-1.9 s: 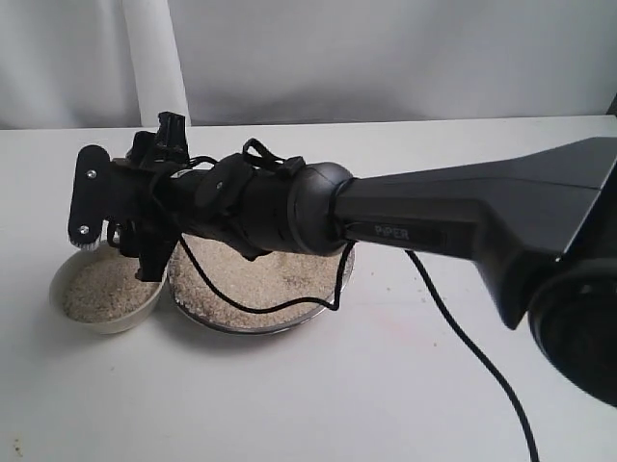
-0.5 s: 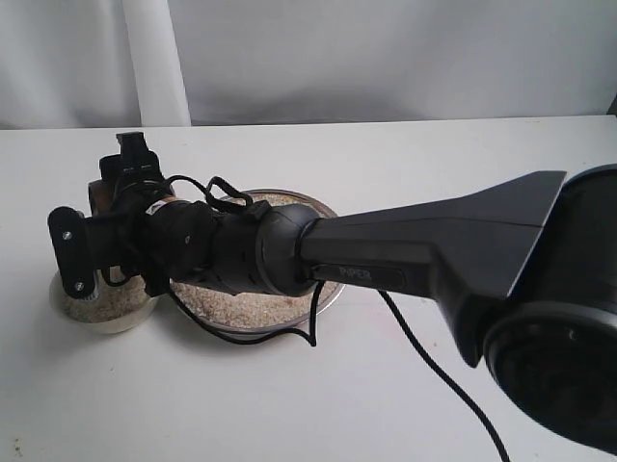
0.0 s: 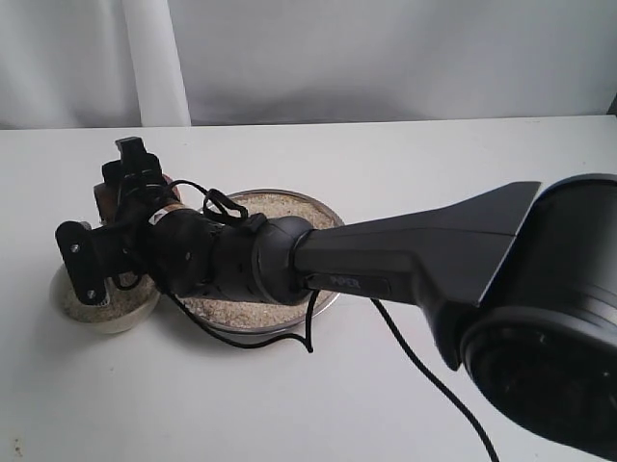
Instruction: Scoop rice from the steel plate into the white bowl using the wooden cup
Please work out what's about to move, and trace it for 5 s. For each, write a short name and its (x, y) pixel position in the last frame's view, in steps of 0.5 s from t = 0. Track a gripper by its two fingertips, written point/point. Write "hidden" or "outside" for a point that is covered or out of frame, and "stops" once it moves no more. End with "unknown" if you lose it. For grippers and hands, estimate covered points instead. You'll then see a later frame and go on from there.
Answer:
wooden cup: (133, 202) (125, 203) (120, 202) (115, 202) (109, 200) (104, 201) (100, 200) (94, 198) (93, 197) (90, 198) (84, 196)
robot's right gripper: (126, 228)/(106, 168) (122, 226)/(96, 168) (117, 224)/(82, 169) (114, 223)/(73, 172) (111, 221)/(66, 173) (108, 221)/(58, 176) (102, 215)/(47, 174) (99, 215)/(41, 178) (98, 214)/(40, 178) (95, 213)/(36, 178) (91, 211)/(28, 180)

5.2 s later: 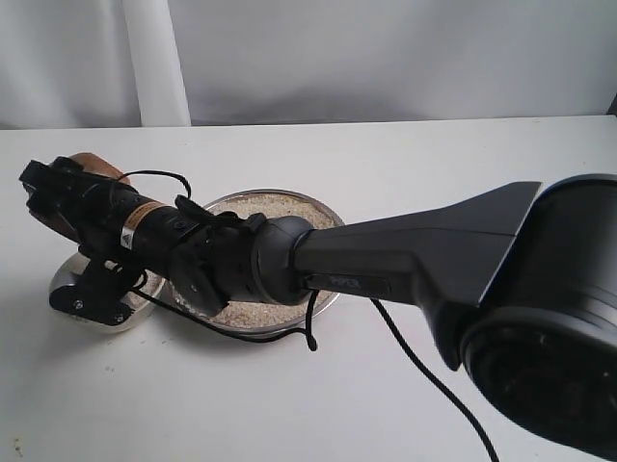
wooden cup: (81, 194) (82, 208) (114, 176) hidden (287, 165) (338, 218) (331, 242) (323, 246) (314, 252) (296, 256) (276, 257)
robot's right gripper: (87, 206)/(24, 175) (92, 219)/(27, 193) (105, 210)/(96, 143) (135, 100)/(157, 25) (294, 199)/(298, 136) (336, 246)/(336, 186) (341, 274)/(336, 219) (329, 278)/(322, 224) (312, 289)/(305, 235) (288, 294)/(285, 241) (255, 290)/(256, 236)

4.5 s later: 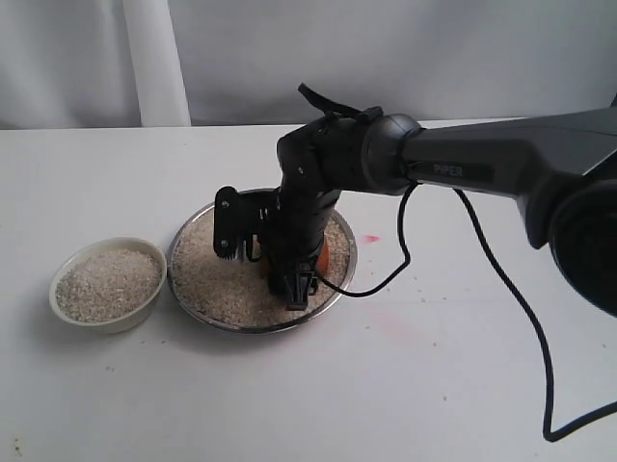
wooden cup: (296, 256) (276, 257) (257, 258) (244, 255) (236, 244) (206, 200) (185, 165) (159, 180) (136, 189) (121, 196) (109, 215)
steel plate of rice: (262, 261) (255, 260) (248, 259) stops
white bowl: (108, 285) (103, 285) (97, 286) (92, 287) stops
robot's right gripper: (288, 294)/(285, 241) (255, 290)/(256, 236) (241, 288)/(246, 234) (219, 287)/(231, 234) (210, 277)/(226, 227) (179, 224)/(200, 171) (167, 192)/(191, 136) (127, 222)/(142, 156) (100, 212)/(107, 143) (109, 228)/(100, 163) (103, 239)/(81, 177)

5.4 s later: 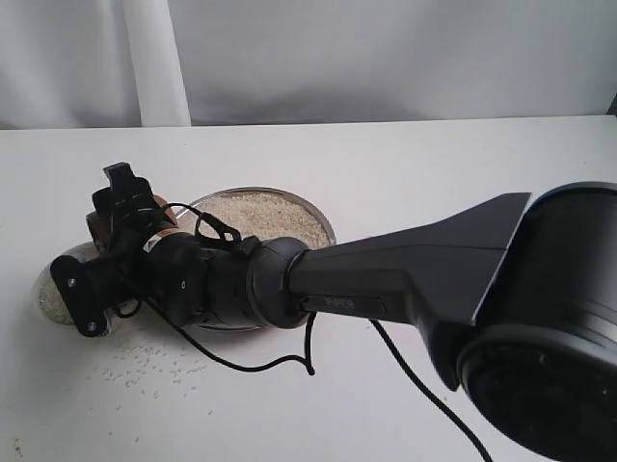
wooden cup: (130, 223) (115, 217) (124, 200) (121, 196) (98, 163) (97, 185) (97, 198) (96, 201) (94, 203) (84, 210) (90, 204)
robot's right gripper: (123, 250)/(98, 192) (107, 239)/(71, 186) (117, 223)/(80, 171) (118, 217)/(78, 168) (93, 184)/(51, 131) (99, 214)/(53, 165) (102, 225)/(52, 185) (96, 216)/(44, 179) (96, 216)/(42, 180) (87, 222)/(30, 188) (86, 216)/(32, 181)

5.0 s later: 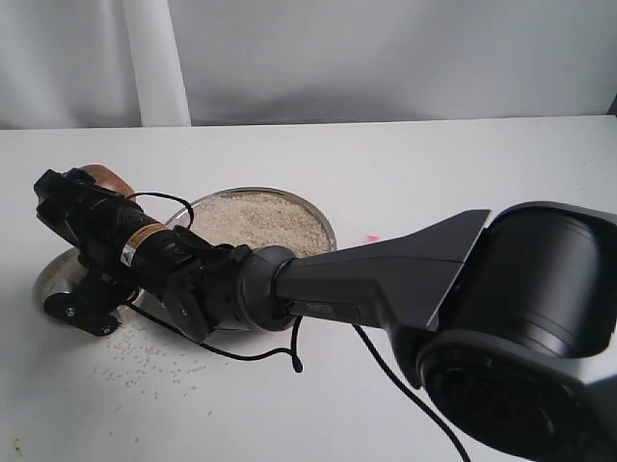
wooden cup: (90, 204) (79, 201) (70, 201) (63, 209) (64, 192) (96, 150) hidden (275, 187) (291, 183) (283, 209) (284, 209)
robot's right gripper: (86, 216)/(32, 181) (90, 223)/(34, 187) (79, 221)/(14, 187) (76, 222)/(3, 198) (75, 217)/(1, 191) (100, 152)/(104, 77) (231, 163)/(252, 99) (260, 207)/(297, 158) (272, 196)/(297, 138) (256, 228)/(279, 172) (251, 230)/(280, 177)

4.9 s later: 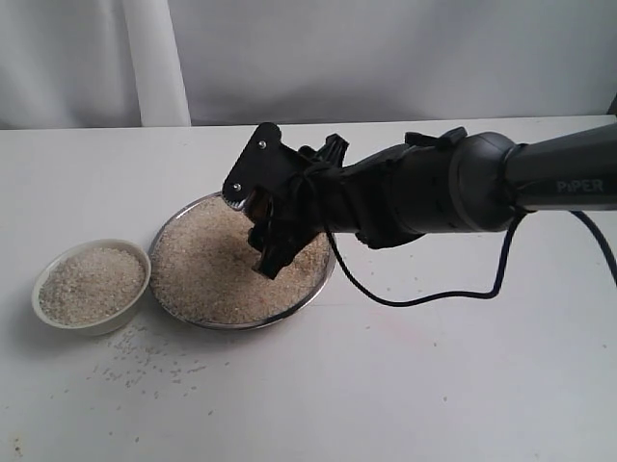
wooden cup: (277, 205) (313, 223) (319, 218) (310, 223) (294, 230) (278, 234) (262, 237) (248, 239) (241, 243) (228, 228) (199, 206)
robot's right gripper: (255, 227)/(284, 174) (284, 257)/(305, 201) (312, 255)/(323, 197) (303, 248)/(307, 193) (293, 254)/(292, 201) (280, 262)/(276, 210) (263, 264)/(260, 212) (241, 273)/(240, 220) (226, 275)/(230, 222) (209, 266)/(223, 216) (189, 225)/(207, 172)

